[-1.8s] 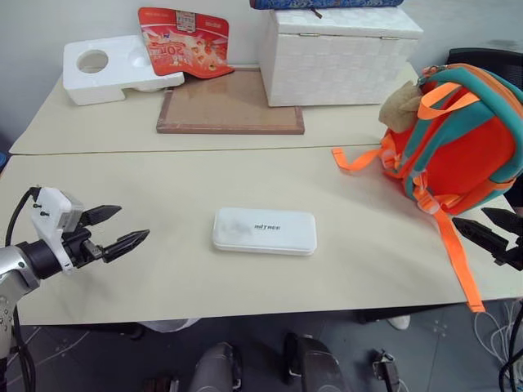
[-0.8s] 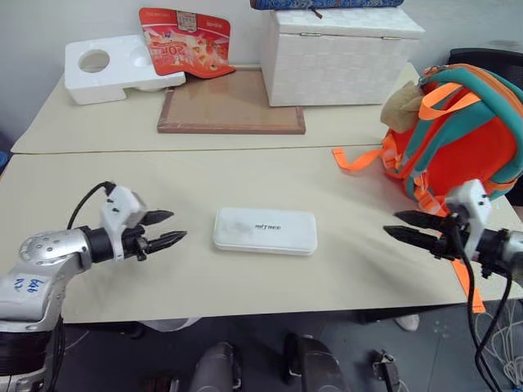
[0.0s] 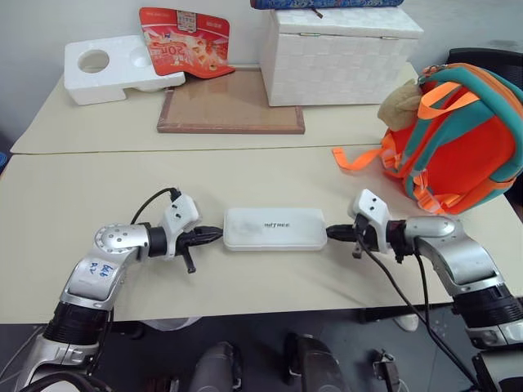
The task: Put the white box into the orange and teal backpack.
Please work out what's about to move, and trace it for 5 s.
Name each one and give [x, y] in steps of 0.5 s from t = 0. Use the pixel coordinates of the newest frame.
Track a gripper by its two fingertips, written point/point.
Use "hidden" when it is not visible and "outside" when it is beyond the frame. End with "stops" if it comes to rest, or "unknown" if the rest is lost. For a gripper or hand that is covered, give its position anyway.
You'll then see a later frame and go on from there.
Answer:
white box: [275, 229] [278, 227] [277, 222] [277, 216] [273, 192] [261, 163] [248, 143] [220, 108] [245, 98] [276, 110] [277, 120]
orange and teal backpack: [458, 139] [458, 139] [458, 139] [458, 139] [458, 139] [458, 139] [455, 133] [423, 146] [401, 177] [399, 184] [401, 181]
beige plush keychain: [401, 107] [401, 107] [401, 107] [401, 107] [401, 107] [401, 107] [397, 101] [352, 130] [336, 176] [345, 189] [350, 190]
left gripper: [223, 234]/[222, 230] [217, 235]/[207, 226] [233, 225]/[224, 222] [249, 215]/[241, 219] [245, 192]/[238, 199] [228, 167]/[221, 174] [214, 150]/[207, 158] [189, 118]/[183, 126] [209, 112]/[203, 121] [237, 121]/[229, 123] [239, 128]/[232, 126]
right gripper: [326, 233]/[327, 229] [328, 231]/[328, 227] [327, 233]/[327, 229] [326, 235]/[326, 231] [369, 223]/[384, 214] [391, 172]/[406, 166] [383, 135]/[392, 134] [361, 170]/[366, 167] [379, 225]/[382, 219] [386, 232]/[389, 227] [386, 229]/[388, 224]

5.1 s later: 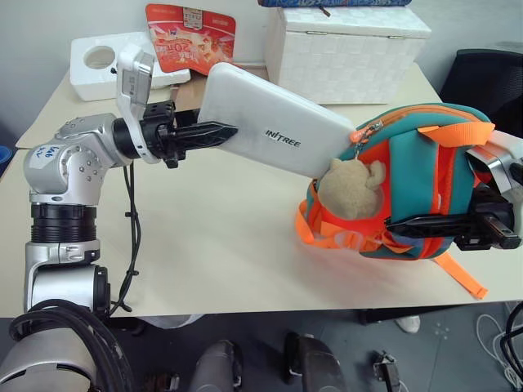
white box: [276, 122] [284, 138] [292, 154] [309, 159] [329, 167] [330, 162] [318, 157] [317, 159] hidden hidden hidden
orange and teal backpack: [401, 180] [405, 181] [408, 181] [414, 184] [421, 190] [424, 194] [427, 192] [429, 191] [426, 192] [422, 192] [420, 191]
beige plush keychain: [351, 189] [351, 192] [352, 194] [353, 191] [354, 193] [353, 192] [358, 188] [360, 189] [352, 194] [344, 199] [337, 190]
left gripper: [238, 129]/[231, 127] [247, 150]/[241, 140] [256, 171]/[252, 154] [276, 173]/[272, 155] [299, 179]/[296, 159] [299, 173]/[297, 153] [283, 166]/[283, 146] [288, 171]/[290, 148] [306, 185]/[315, 156] [324, 199]/[339, 163] [315, 189]/[325, 155]
right gripper: [386, 229]/[388, 224] [384, 228]/[386, 223] [382, 228]/[384, 223] [378, 229]/[380, 224] [372, 232]/[374, 228] [373, 240]/[376, 236] [392, 244]/[395, 239] [396, 244]/[399, 239] [384, 243]/[386, 239] [371, 243]/[374, 239] [366, 241]/[368, 237]

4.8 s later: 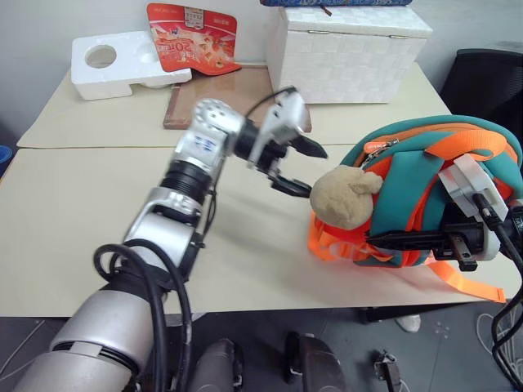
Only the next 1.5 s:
beige plush keychain: [343, 197] [329, 181] [314, 165] [286, 152]
left gripper: [317, 194]/[328, 157] [312, 182]/[320, 152] [308, 170]/[312, 147] [283, 160]/[289, 145]

